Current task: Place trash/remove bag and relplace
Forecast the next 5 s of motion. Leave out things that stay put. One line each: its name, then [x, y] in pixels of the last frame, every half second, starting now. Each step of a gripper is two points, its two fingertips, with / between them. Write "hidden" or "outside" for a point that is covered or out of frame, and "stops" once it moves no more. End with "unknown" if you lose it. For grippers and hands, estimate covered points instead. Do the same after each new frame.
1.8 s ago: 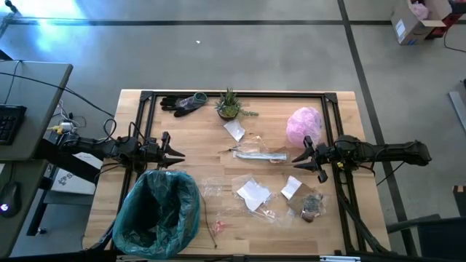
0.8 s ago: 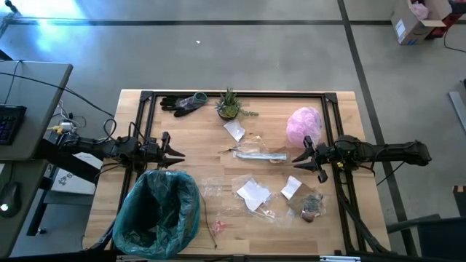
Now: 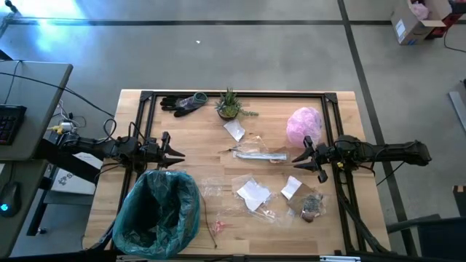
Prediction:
robot's left gripper: [185, 157]/[185, 160] [185, 157]/[185, 160] [185, 157]/[185, 160] [185, 157]/[185, 160] [185, 157]/[185, 160] [182, 145]/[182, 148] [182, 141]/[182, 143] [188, 143]/[189, 145] [191, 146]/[192, 148] stops
robot's right gripper: [293, 167]/[292, 163] [293, 167]/[292, 163] [293, 167]/[292, 163] [295, 159]/[294, 156] [294, 149]/[294, 146] [293, 150]/[292, 147] [309, 140]/[308, 136] [260, 145]/[260, 139] [263, 157]/[263, 146] [260, 165]/[260, 157] [261, 160]/[261, 155]

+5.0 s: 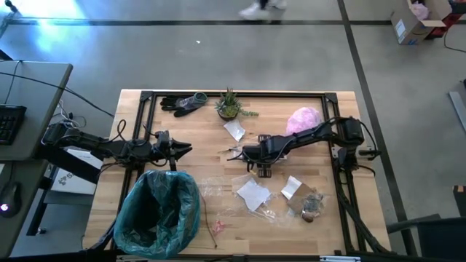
long silver wrapper: [260, 155] [260, 154] [251, 148] [233, 155] [222, 163] [222, 167] [200, 184] [184, 190] [170, 192] [161, 200] [155, 212]
robot's right gripper: [261, 160]/[261, 155] [261, 158]/[261, 158] [243, 148]/[243, 148] [223, 155]/[223, 155] [221, 174]/[221, 174] [223, 175]/[223, 175] [196, 196]/[196, 196] [173, 201]/[173, 201] [172, 200]/[171, 199] [176, 202]/[169, 192] [197, 212]/[189, 205]

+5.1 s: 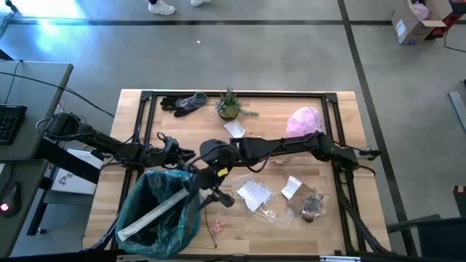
black trash bin with teal liner: [158, 214] [158, 214] [158, 214] [160, 213] [162, 207] [165, 204] [177, 195] [191, 185] [205, 174] [215, 158] [220, 141]
long silver wrapper: [154, 214] [154, 214] [154, 214] [155, 215] [159, 207] [177, 177] [189, 164] [200, 156] [210, 148] [218, 135] [223, 123]
thin brown twig: [207, 219] [207, 219] [207, 219] [207, 219] [207, 219] [207, 219] [210, 219] [214, 218] [218, 218] stops
robot's right gripper: [197, 213]/[189, 205] [195, 216]/[187, 208] [191, 215]/[183, 207] [192, 211]/[184, 203] [196, 209]/[192, 204] [202, 203]/[200, 200] [205, 192]/[205, 192] [213, 178]/[213, 178] [241, 163]/[241, 163] [248, 144]/[248, 144] [247, 136]/[246, 135]

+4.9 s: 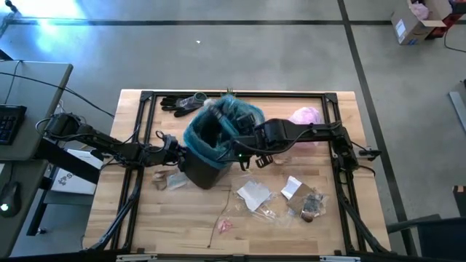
long silver wrapper: [224, 122] [218, 127] [214, 141] [212, 151] stops
small translucent plastic packet: [177, 180] [177, 180] [177, 180] [177, 180] [177, 180] [177, 180] [177, 180] [179, 180] [184, 180] [187, 181] [189, 183]
robot's left gripper: [195, 151]/[196, 153] [195, 152]/[196, 154] [195, 152]/[196, 154] [196, 151]/[197, 153] [194, 157]/[195, 159] [178, 160]/[179, 163] [169, 169]/[171, 171] [175, 176]/[177, 179] [180, 176]/[181, 177] [190, 180]/[190, 182] [191, 175]/[194, 188]
robot's right gripper: [247, 137]/[247, 136] [247, 137]/[245, 134] [246, 146]/[243, 140] [240, 139]/[238, 130] [250, 138]/[251, 127] [262, 140]/[264, 130] [263, 151]/[264, 140] [266, 165]/[267, 154] [268, 171]/[268, 161] stops

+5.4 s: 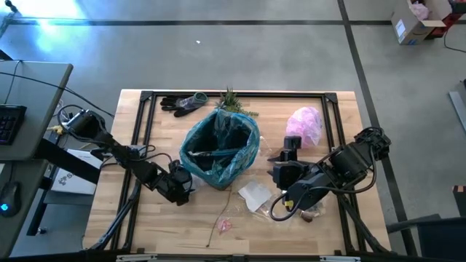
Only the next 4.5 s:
black trash bin with teal liner: [220, 148] [220, 148] [220, 148] [220, 148] [220, 148] [220, 148] [220, 148] [220, 148] [227, 145] [244, 142]
long silver wrapper: [215, 153] [215, 153] [215, 153] [215, 153] [215, 153] [215, 153] [215, 154] [215, 154] [207, 160] [209, 170]
small translucent plastic packet: [191, 183] [191, 184] [191, 184] [189, 188] [186, 196] [205, 135] [227, 144] [236, 147] hidden hidden
robot's left gripper: [191, 177]/[194, 190] [193, 180]/[195, 190] [194, 189]/[194, 189] [197, 202]/[197, 202] [193, 200]/[193, 200] [212, 135]/[212, 135] [223, 132]/[223, 142] [195, 139]/[195, 152] [183, 159]/[185, 170] [190, 151]/[192, 164]

